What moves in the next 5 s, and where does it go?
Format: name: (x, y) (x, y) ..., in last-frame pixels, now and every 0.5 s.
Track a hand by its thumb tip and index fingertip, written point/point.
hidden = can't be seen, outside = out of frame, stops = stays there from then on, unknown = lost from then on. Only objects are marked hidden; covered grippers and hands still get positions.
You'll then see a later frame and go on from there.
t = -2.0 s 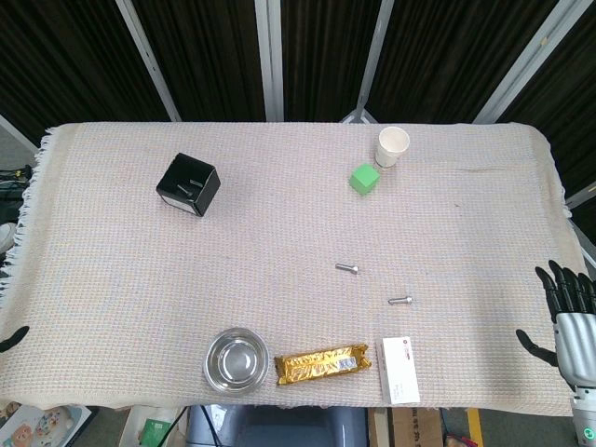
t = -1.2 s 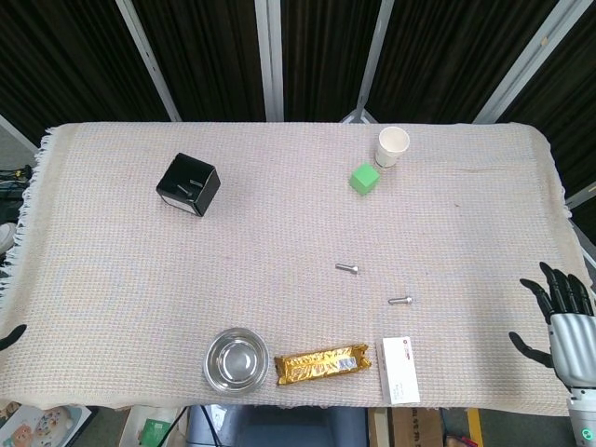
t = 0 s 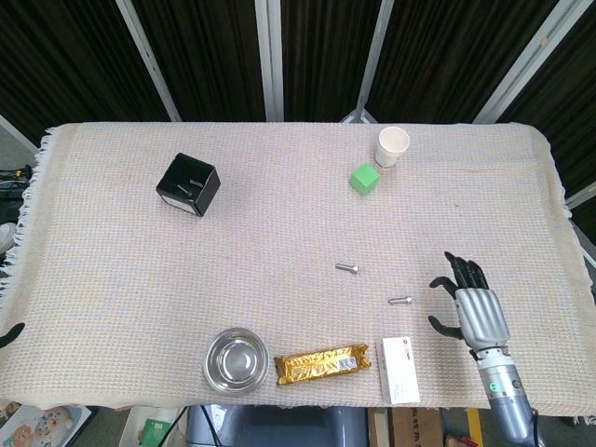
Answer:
silver bolt: (400, 300) (400, 300) (400, 300) (400, 300) (400, 300) (400, 301) (400, 299) (403, 289) (411, 278) (418, 277) (418, 278)
right robot hand: (430, 318)/(431, 286) (402, 307)/(400, 285) (398, 308)/(397, 291) (394, 308)/(394, 294) (394, 306)/(394, 295) (393, 304)/(394, 297) (393, 302)/(394, 295) (398, 292)/(401, 284) (409, 282)/(413, 274) (417, 279)/(421, 272) (416, 281)/(420, 274)

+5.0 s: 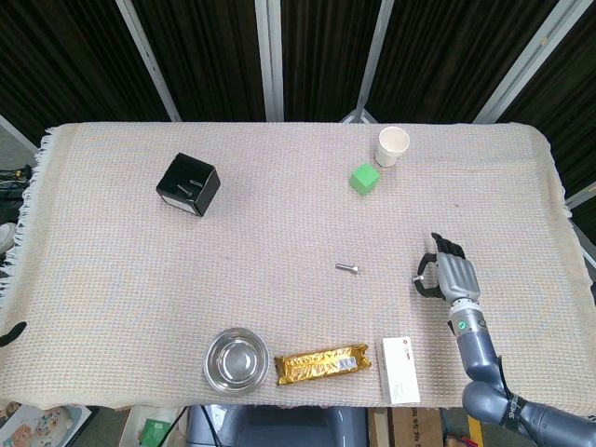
right robot hand: (416, 281)/(420, 274) (418, 281)/(420, 271) (415, 279)/(416, 258) (382, 283)/(382, 257) (365, 281)/(368, 256) (352, 279)/(355, 258) (346, 275)/(350, 258) (341, 275)/(344, 260) (339, 274)/(341, 261) stops

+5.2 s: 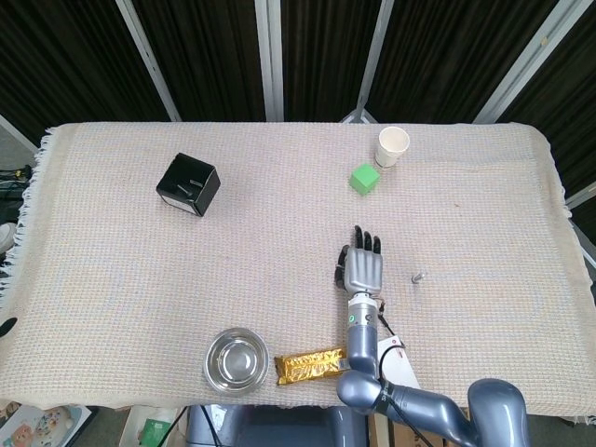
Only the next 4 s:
right robot hand: (338, 270)/(341, 264) (339, 270)/(342, 264) (338, 267)/(341, 261) (344, 264)/(346, 257) (345, 262)/(349, 255) (346, 262)/(350, 256) (346, 263)/(350, 252) (346, 265)/(350, 243) (394, 259)/(403, 222)

